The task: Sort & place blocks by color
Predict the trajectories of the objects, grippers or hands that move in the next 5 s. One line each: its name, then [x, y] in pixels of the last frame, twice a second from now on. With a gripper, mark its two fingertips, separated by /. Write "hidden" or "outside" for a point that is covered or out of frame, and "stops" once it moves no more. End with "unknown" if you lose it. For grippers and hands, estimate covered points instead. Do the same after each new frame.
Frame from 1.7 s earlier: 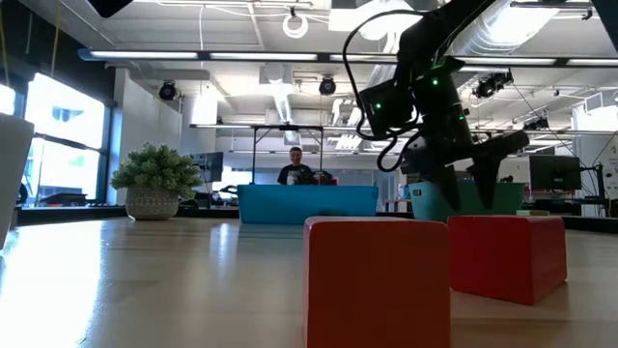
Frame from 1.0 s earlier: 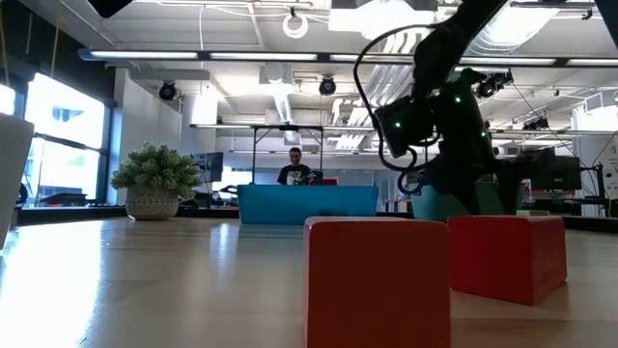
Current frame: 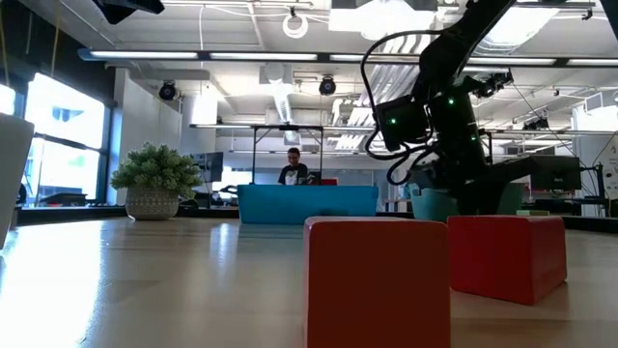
flat green block: hidden [432, 196] [354, 144] [340, 148] [342, 170] hidden hidden hidden hidden hidden hidden
robot's left gripper: [165, 12]/outside [186, 31]/[186, 13] [194, 43]/[197, 28] [199, 58]/[203, 46] [200, 63]/[204, 52] [200, 62]/[203, 52] [202, 68]/[204, 62] [200, 70]/[202, 62] [183, 63]/[179, 43] [143, 38]/[132, 4] [106, 27]/outside
robot's right gripper: [490, 236]/[477, 234] [451, 214]/[444, 214] [344, 138]/[343, 137] [332, 145]/[337, 147] [330, 165]/[339, 168] [320, 131]/[330, 141] [306, 92]/[316, 111] [312, 36]/[329, 70] outside/[390, 21] outside/[460, 41] [546, 83]/[464, 108]

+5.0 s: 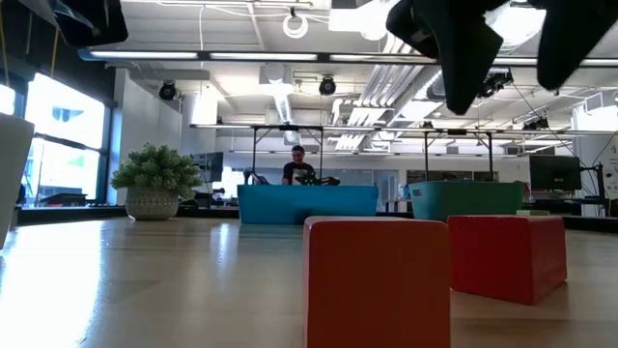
thick red block: [507, 258] [507, 258] [507, 258] [519, 255] [420, 174] [273, 2] hidden hidden hidden hidden hidden
robot's left gripper: [106, 27]/outside [102, 63]/[89, 17] [107, 69]/[96, 24] [108, 68]/[98, 23] [136, 42]/outside outside outside outside outside outside outside
robot's right gripper: [546, 83]/[464, 108] [560, 193]/[468, 191] [582, 253]/[480, 239] [604, 280]/[526, 271] [468, 196]/[440, 206] outside/[289, 14] outside outside outside outside outside

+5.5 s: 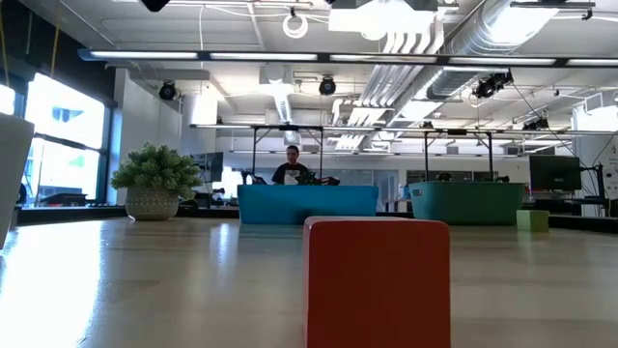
orange cube: [377, 287] [377, 287] [377, 287] [377, 287] [377, 287] [377, 287] [377, 287] [377, 287] [373, 285] [352, 277] [308, 218]
robot's right gripper: outside outside outside outside outside outside outside [319, 51]/[306, 131] [384, 302]/[341, 273] [356, 279]/[348, 277] [283, 195]/[295, 208]

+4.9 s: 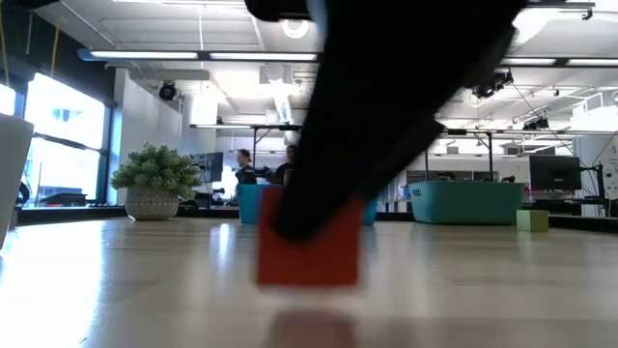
orange cube: [309, 237] [302, 145] [316, 95] [362, 109] [409, 123] [434, 144] [454, 167] hidden hidden hidden hidden
robot's left gripper: outside outside [222, 32]/[218, 18] [236, 56]/[243, 52] [231, 70]/[242, 68] [229, 75]/[240, 73] [236, 68]/[247, 66] [235, 68]/[247, 66] [234, 69]/[245, 69] [237, 63]/[248, 65] [233, 66]/[244, 69]
robot's right gripper: [304, 237]/[312, 245] [253, 106]/[267, 120] [307, 90]/[313, 91] [358, 111]/[363, 108] [406, 129]/[411, 124] [449, 152]/[454, 147] [453, 178]/[462, 175] [456, 187]/[469, 185] [445, 182]/[463, 183] [443, 163]/[462, 163] [499, 156]/[517, 146]

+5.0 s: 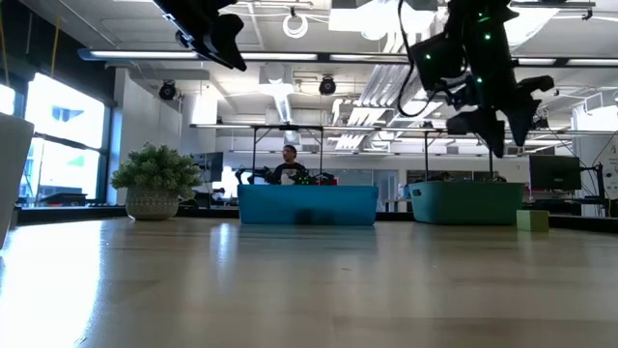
green cube: [532, 220] [532, 220] [532, 220] [532, 220] [521, 220] [495, 207] [421, 145] [361, 96] hidden hidden hidden
robot's left gripper: [233, 66]/[244, 69] [231, 67]/[243, 70] [231, 65]/[243, 67] [231, 65]/[243, 67] [231, 66]/[243, 68] [231, 66]/[243, 67] [231, 66]/[244, 67] [226, 75]/[240, 74] [217, 92]/[232, 88] stops
robot's right gripper: [499, 156]/[517, 146] [528, 172]/[553, 163] [517, 196]/[546, 193] [512, 202]/[542, 199] [515, 226]/[546, 226] [479, 215]/[492, 217] [383, 120]/[390, 126] [344, 103]/[351, 108] [335, 170]/[343, 173] [336, 180]/[349, 184] [328, 152]/[343, 160]

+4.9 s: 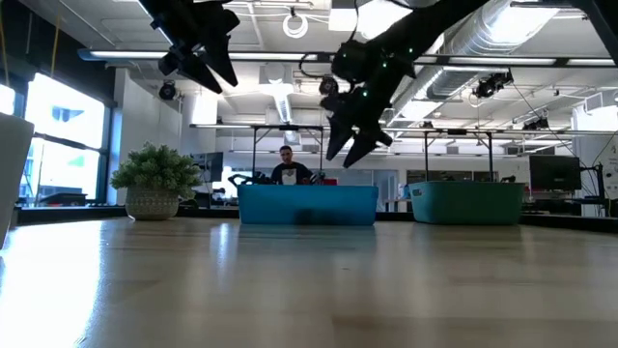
long flat red block: hidden hidden hidden hidden hidden hidden hidden hidden hidden [448, 94] [352, 61]
robot's left gripper: [220, 91]/[234, 86] [221, 91]/[234, 86] [227, 90]/[239, 81] [231, 85]/[240, 75] [234, 93]/[242, 83] [236, 98]/[247, 85] [235, 91]/[246, 75] [234, 90]/[247, 71] [235, 84]/[248, 61] [252, 58]/[262, 24] [255, 48]/[269, 9]
robot's right gripper: [328, 162]/[344, 169] [353, 126]/[364, 136] [431, 114]/[431, 127] [587, 122]/[551, 135] outside outside outside outside outside [546, 143]/[540, 153] [341, 59]/[346, 67]

